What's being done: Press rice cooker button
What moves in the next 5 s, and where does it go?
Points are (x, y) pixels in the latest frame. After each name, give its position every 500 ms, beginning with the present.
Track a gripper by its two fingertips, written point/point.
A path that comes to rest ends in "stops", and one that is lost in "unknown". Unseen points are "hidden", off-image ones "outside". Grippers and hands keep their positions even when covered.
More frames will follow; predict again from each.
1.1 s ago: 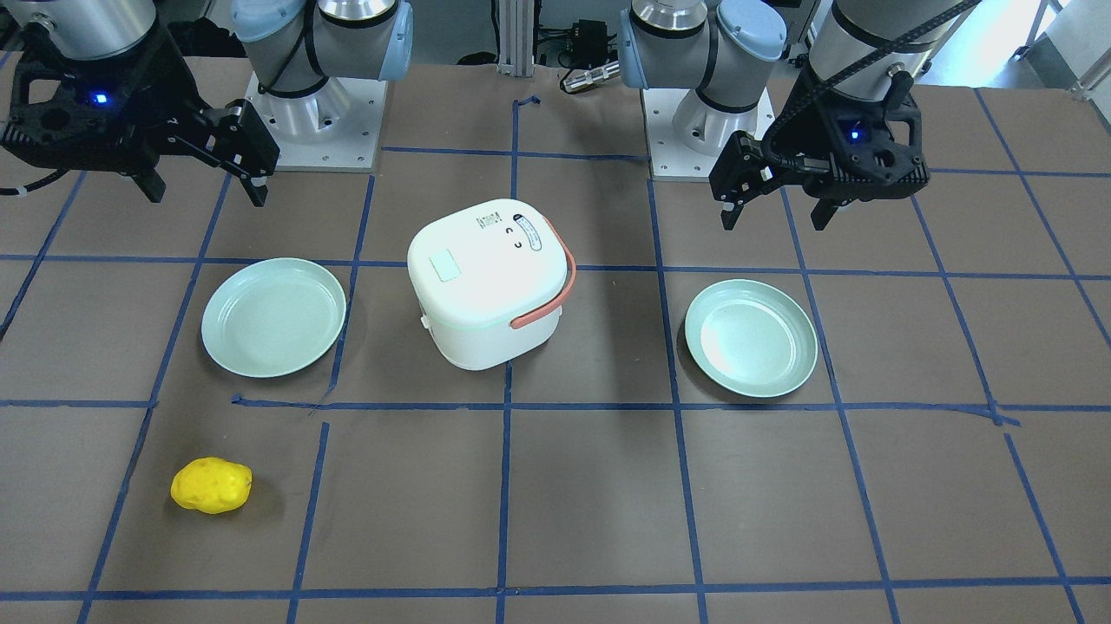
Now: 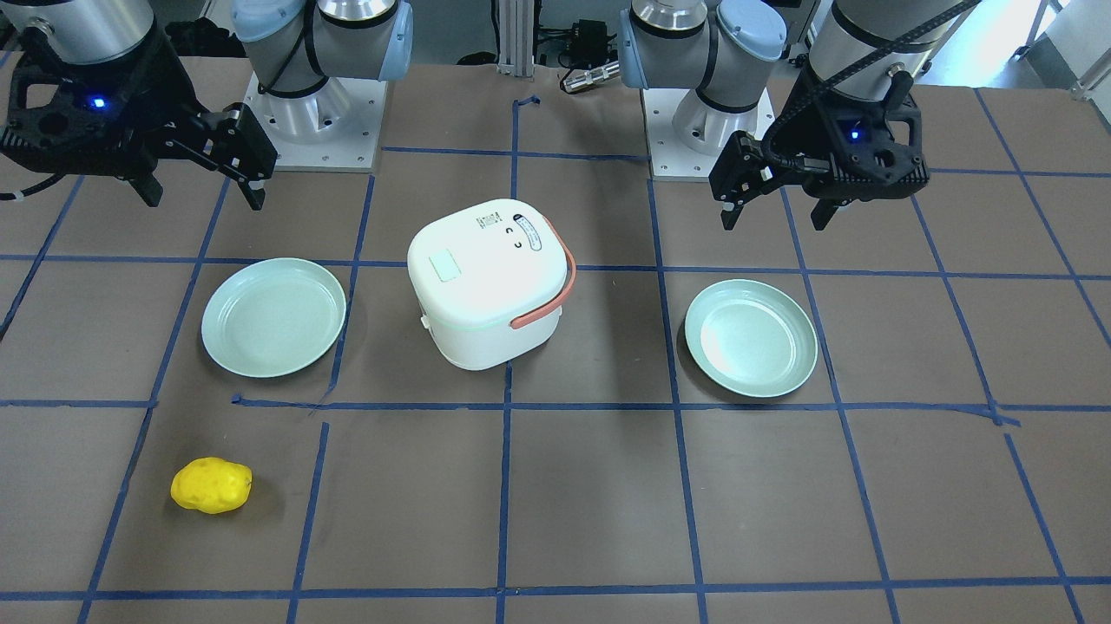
robot's right gripper: (255, 203)/(160, 198) (256, 205)/(162, 200) (256, 205)/(162, 199) (262, 209)/(169, 204) (315, 221)/(267, 222) (370, 230)/(370, 230) (414, 242)/(414, 242) (433, 258)/(433, 258) (437, 268)/(437, 268) stops

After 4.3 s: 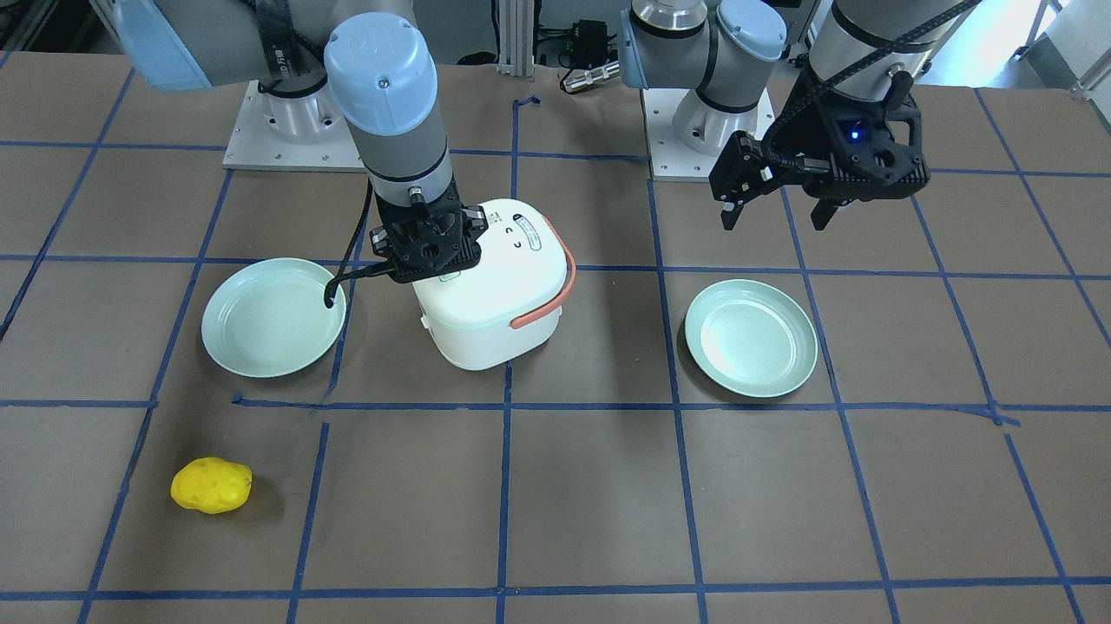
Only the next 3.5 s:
white rice cooker lid: (488, 257) (489, 256) (489, 255) (504, 236) (538, 191) stops
robot's right gripper: (437, 268)/(437, 268) (437, 268)/(437, 268) (438, 270)/(438, 270) (446, 255)/(423, 259) (411, 225)/(321, 231) (329, 231)/(233, 226) (275, 219)/(180, 208) (265, 211)/(170, 200)

